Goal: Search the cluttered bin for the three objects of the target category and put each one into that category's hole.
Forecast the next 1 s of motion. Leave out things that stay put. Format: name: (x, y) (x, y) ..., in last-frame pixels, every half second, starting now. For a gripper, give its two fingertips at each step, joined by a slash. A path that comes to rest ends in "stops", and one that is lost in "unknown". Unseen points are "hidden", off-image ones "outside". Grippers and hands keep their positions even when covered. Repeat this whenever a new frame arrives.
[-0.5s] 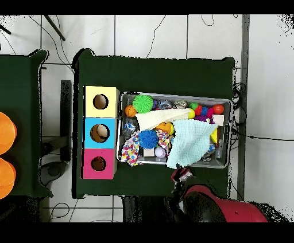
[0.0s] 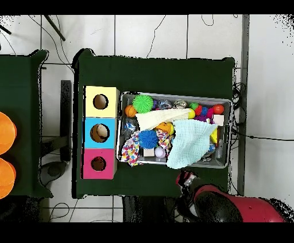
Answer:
gripper: (185, 172)/(193, 178) (179, 171)/(188, 176) (177, 170)/(187, 174)

